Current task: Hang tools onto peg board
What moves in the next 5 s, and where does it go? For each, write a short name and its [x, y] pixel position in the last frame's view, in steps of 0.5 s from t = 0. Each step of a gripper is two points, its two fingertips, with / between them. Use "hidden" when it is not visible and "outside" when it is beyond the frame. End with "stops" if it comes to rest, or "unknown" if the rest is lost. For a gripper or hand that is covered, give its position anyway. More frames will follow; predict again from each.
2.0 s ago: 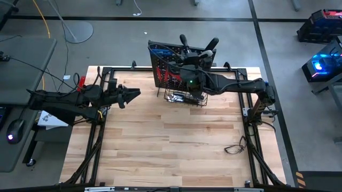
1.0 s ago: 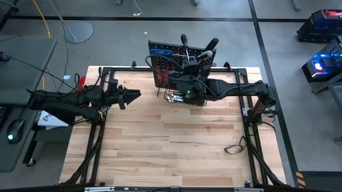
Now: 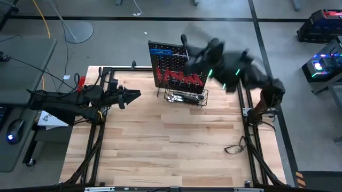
black-handled screwdriver: [185, 44] [185, 44] [185, 44] [185, 44] [185, 47] [183, 52] stops
robot's left gripper: [140, 92]/[141, 94] [141, 95]/[141, 97] [141, 94]/[141, 95] [141, 94]/[141, 95] [142, 95]/[143, 96] [144, 96]/[145, 97] [144, 98]/[145, 98] [143, 106]/[143, 106] [141, 106]/[141, 106] stops
robot's right gripper: [184, 50]/[184, 50] [182, 31]/[183, 30] [196, 19]/[201, 19] [193, 27]/[196, 29] [186, 33]/[188, 35] [186, 30]/[188, 32] [196, 15]/[197, 15] [228, 17]/[228, 17] [241, 28]/[241, 28] [196, 83]/[196, 83] [202, 69]/[202, 69]

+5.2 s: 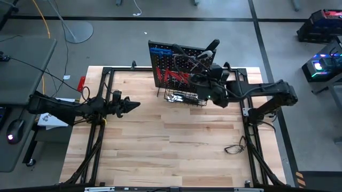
robot's right gripper: [201, 65]/[201, 65] [196, 66]/[196, 66] [188, 70]/[188, 70] [181, 77]/[181, 77] [191, 99]/[191, 99] [202, 105]/[202, 105] [195, 113]/[195, 113] [203, 117]/[203, 117] [210, 133]/[210, 133] [226, 143]/[226, 143] [225, 150]/[226, 143]

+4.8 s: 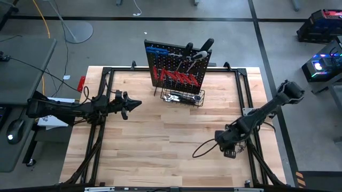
black-framed safety glasses: [236, 147] [236, 147] [236, 147] [222, 143] [194, 104] [184, 95] [181, 96] [177, 97] [170, 94] stops
robot's left gripper: [142, 103]/[142, 103] [142, 103]/[142, 103] [142, 103]/[142, 103] [141, 100]/[141, 100] [140, 90]/[140, 90] [149, 77]/[149, 77] [158, 86]/[158, 86] [160, 80]/[160, 81] [171, 81]/[172, 87] [173, 79]/[174, 85] [174, 76]/[175, 82]
robot's right gripper: [225, 150]/[226, 146] [225, 155]/[227, 148] [228, 156]/[231, 150] [220, 149]/[220, 149] [189, 96]/[189, 96] [185, 97]/[185, 97] [185, 98]/[185, 98] [182, 100]/[182, 100] [175, 96]/[175, 96] [174, 94]/[174, 94] [175, 97]/[175, 97]

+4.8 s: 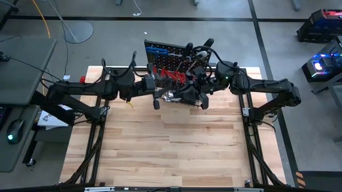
black-framed safety glasses: [171, 93] [171, 93] [173, 77] [182, 99] [197, 101] [192, 94] [185, 87] [180, 85] [178, 91] [176, 96] [182, 99]
robot's left gripper: [174, 80]/[176, 86] [172, 69]/[174, 75] [161, 68]/[163, 73] [149, 73]/[150, 79] [152, 84]/[153, 89] [154, 80]/[154, 85] [154, 79]/[154, 84] [152, 72]/[153, 77] [167, 69]/[168, 70] [178, 83]/[178, 83] [163, 92]/[163, 92]
robot's right gripper: [175, 95]/[175, 95] [175, 99]/[175, 99] [174, 73]/[174, 73] [177, 91]/[177, 91] [194, 102]/[194, 102] [202, 85]/[202, 85] [186, 85]/[186, 85] [187, 95]/[187, 95] [179, 99]/[179, 99] [178, 99]/[178, 99] [182, 103]/[182, 103]

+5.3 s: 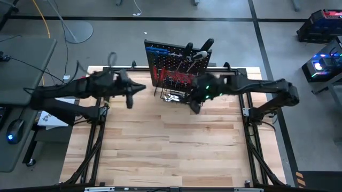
robot's left gripper: [147, 87]/[147, 87] [142, 87]/[142, 87] [142, 87]/[142, 87] [141, 99]/[141, 99] [145, 105]/[145, 105] [143, 108]/[143, 108] [143, 108]/[143, 108] [143, 108]/[143, 108] [141, 108]/[141, 108] [133, 104]/[133, 104] [135, 108]/[135, 108]
robot's right gripper: [185, 101]/[185, 101] [181, 98]/[181, 98] [182, 96]/[186, 94] [191, 121]/[195, 114] [206, 128]/[206, 127] [214, 119]/[214, 119] [203, 103]/[203, 103] [206, 113]/[206, 113] [211, 119]/[211, 119] [216, 109]/[216, 109] [215, 109]/[215, 109]

